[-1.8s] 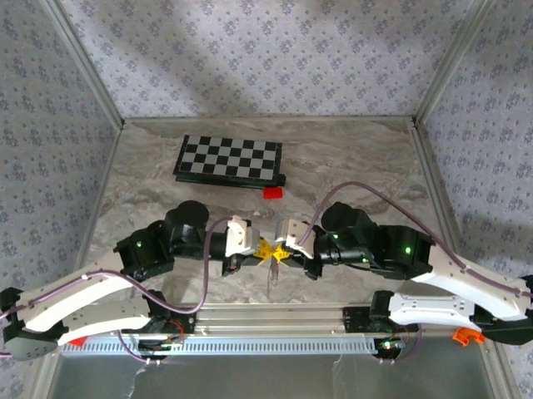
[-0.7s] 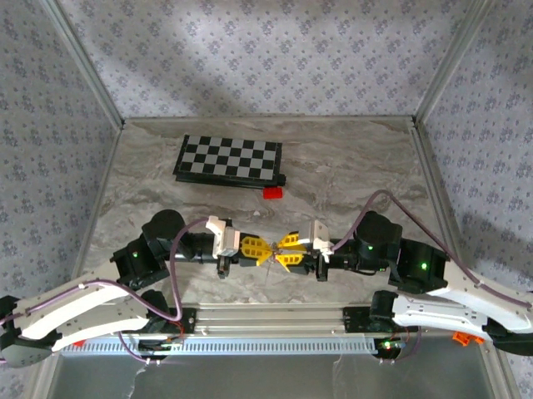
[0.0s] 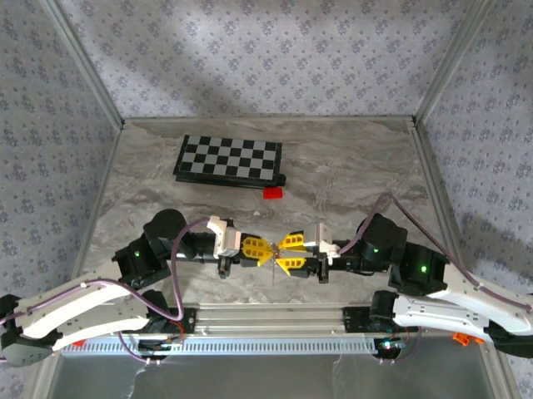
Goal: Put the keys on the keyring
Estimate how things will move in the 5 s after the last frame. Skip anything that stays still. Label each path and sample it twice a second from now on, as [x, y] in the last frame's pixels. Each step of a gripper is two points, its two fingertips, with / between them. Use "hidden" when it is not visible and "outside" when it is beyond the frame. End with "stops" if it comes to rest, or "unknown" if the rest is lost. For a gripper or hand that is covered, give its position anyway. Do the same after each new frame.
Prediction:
metal keyring holder plate: [274, 266] [275, 267] [272, 267] [270, 267] [271, 268] [272, 269] [270, 269] [261, 265] [267, 267] [272, 270] [270, 270]
robot's right gripper: [277, 260]/[278, 247] [276, 253]/[276, 252] [275, 249]/[276, 249] [275, 257]/[277, 247] [275, 252]/[275, 251] stops

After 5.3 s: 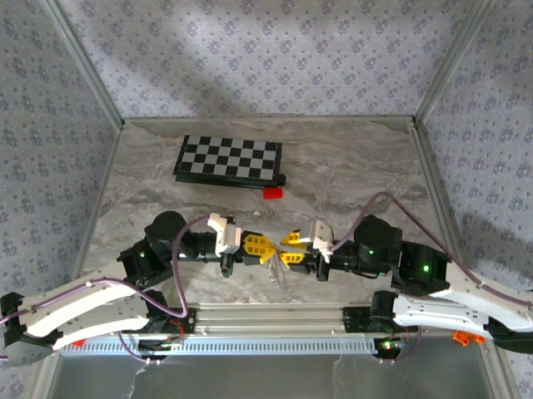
metal keyring holder plate: [277, 269] [274, 269] [270, 268] [270, 268] [279, 270] [278, 272] [276, 274] [279, 259] [286, 234] [296, 219] [308, 209]
key with red tag: [276, 251] [277, 251] [278, 250] [279, 251] [281, 250] [282, 250] [282, 249] [288, 236] [298, 216] [305, 205] [312, 200]
robot's left gripper: [275, 248]/[275, 248] [274, 248]/[274, 248] [274, 248]/[274, 249] [274, 249]/[274, 249] [275, 250]/[275, 250] [273, 250]/[273, 251] [272, 254]/[272, 254] [271, 243]/[272, 251] [268, 228]/[276, 261] [268, 227]/[277, 264] [271, 229]/[281, 264]
robot's right gripper: [279, 255]/[281, 244] [277, 257]/[279, 246] [277, 253]/[278, 251] [278, 253]/[278, 252] [281, 253]/[281, 252] [281, 251]/[281, 250] [281, 252]/[281, 251] [283, 242]/[283, 241] [292, 223]/[292, 222] [314, 198]/[315, 198] [317, 185]/[318, 184]

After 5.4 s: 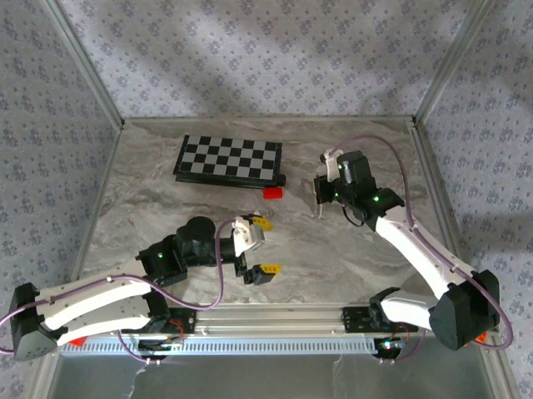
metal keyring holder plate: [318, 202] [321, 199] [311, 208] [316, 213] [321, 214] [322, 212] [321, 215] [320, 219] [317, 222] [315, 226] [314, 229]
key with red tag: [317, 196] [318, 198] [321, 211] [326, 219] [326, 224] [327, 229] [326, 233] [325, 239] [323, 246] [321, 254] [318, 260]
robot's right gripper: [317, 181]/[317, 181] [316, 183]/[317, 183] [319, 197]/[320, 196] [321, 204]/[321, 204] [322, 209]/[323, 209] [323, 215]/[323, 215] [321, 219]/[322, 218] [320, 225]/[320, 225] [318, 233]/[319, 233] [317, 241]/[317, 241] [315, 249]/[316, 249]

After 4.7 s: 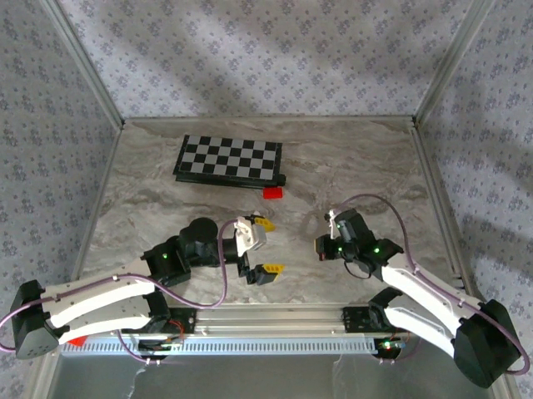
key with red tag: [321, 256] [317, 262] [315, 265] stops
robot's left gripper: [274, 229]/[284, 264] [274, 229]/[284, 264] [274, 229]/[284, 264] [274, 229]/[284, 264] [275, 229]/[284, 264] [275, 228]/[285, 263] [275, 228]/[285, 263] [272, 224]/[285, 256] [255, 214]/[275, 241] [207, 205]/[237, 216] [165, 217]/[197, 214]
robot's right gripper: [316, 244]/[317, 244] [314, 252]/[315, 252] [313, 257]/[313, 257] [311, 257]/[312, 257] [311, 257]/[313, 257] [312, 261]/[319, 261] [310, 258]/[325, 259] [308, 251]/[331, 251] [317, 237]/[345, 235] [330, 226]/[361, 224] [340, 218]/[373, 217]

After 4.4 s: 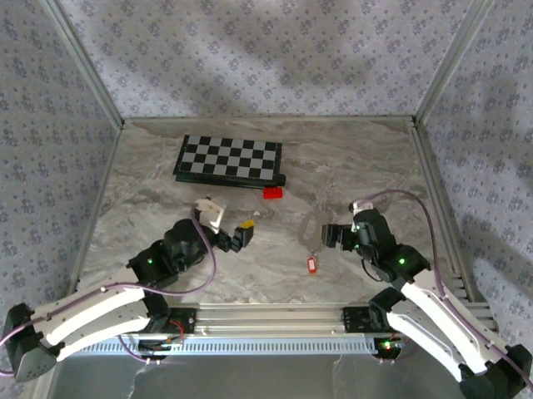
robot's left gripper: [222, 204]/[250, 220] [169, 215]/[201, 212] [150, 221]/[183, 214] [143, 218]/[177, 213] [142, 217]/[174, 212] [138, 217]/[170, 211] [134, 211]/[164, 203] [138, 198]/[168, 191] [139, 196]/[168, 189] [141, 193]/[170, 187] [141, 191]/[170, 185]
robot's right gripper: [327, 228]/[357, 227] [339, 220]/[370, 219] [350, 216]/[383, 216] [354, 218]/[387, 217] [352, 222]/[384, 221] [359, 217]/[391, 218] [359, 214]/[390, 215] [358, 203]/[388, 204] [356, 198]/[386, 200] [361, 186]/[390, 189] [360, 188]/[389, 191]

